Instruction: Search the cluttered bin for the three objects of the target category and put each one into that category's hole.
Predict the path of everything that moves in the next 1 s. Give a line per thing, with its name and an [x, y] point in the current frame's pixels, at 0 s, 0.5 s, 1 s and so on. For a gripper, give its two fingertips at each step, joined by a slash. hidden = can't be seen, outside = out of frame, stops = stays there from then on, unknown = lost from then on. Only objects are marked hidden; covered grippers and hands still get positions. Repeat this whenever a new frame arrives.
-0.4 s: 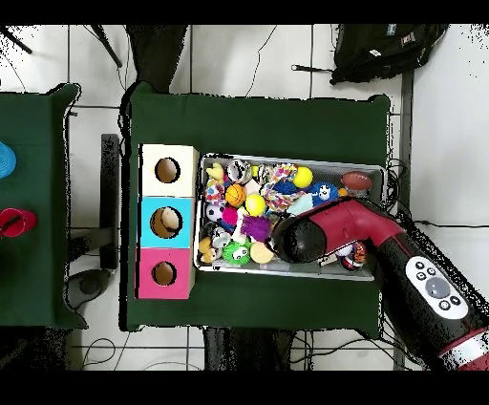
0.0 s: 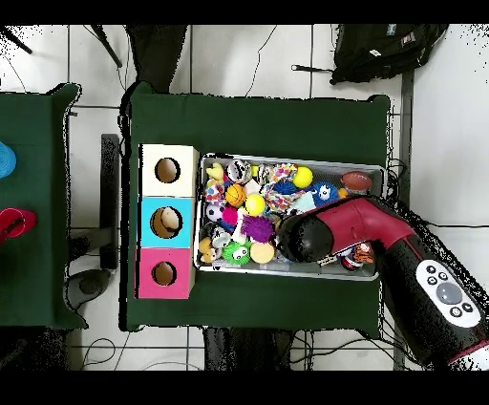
gripper: [280, 233]/[290, 221] [278, 230]/[288, 218] [270, 211]/[280, 199]

